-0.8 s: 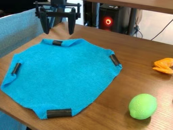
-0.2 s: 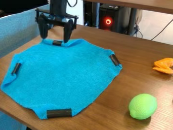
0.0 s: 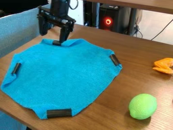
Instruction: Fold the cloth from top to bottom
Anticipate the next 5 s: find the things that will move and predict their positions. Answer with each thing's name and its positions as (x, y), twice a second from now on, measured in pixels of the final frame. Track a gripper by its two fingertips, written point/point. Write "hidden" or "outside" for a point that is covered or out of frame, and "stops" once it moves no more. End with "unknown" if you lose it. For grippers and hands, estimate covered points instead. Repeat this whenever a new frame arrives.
black robot gripper: (43, 35)/(61, 43) (55, 33)/(66, 45) (56, 35)/(63, 45) (54, 37)/(58, 46) (54, 38)/(57, 46) (54, 38)/(57, 46) (54, 39)/(57, 46) (54, 40)/(57, 45) (54, 42)/(57, 44) (54, 40)/(56, 45) (55, 40)/(57, 46)

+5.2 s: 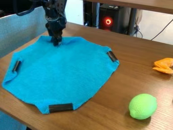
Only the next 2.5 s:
blue cloth with black taped corners: (60, 72) (60, 71) (60, 71) (59, 75) (63, 80) (66, 85)
black robot gripper: (55, 40)/(57, 46) (56, 42)/(58, 45) (63, 44)/(65, 47) (69, 69)/(71, 72) (71, 94)/(72, 99) (72, 116)/(72, 122)

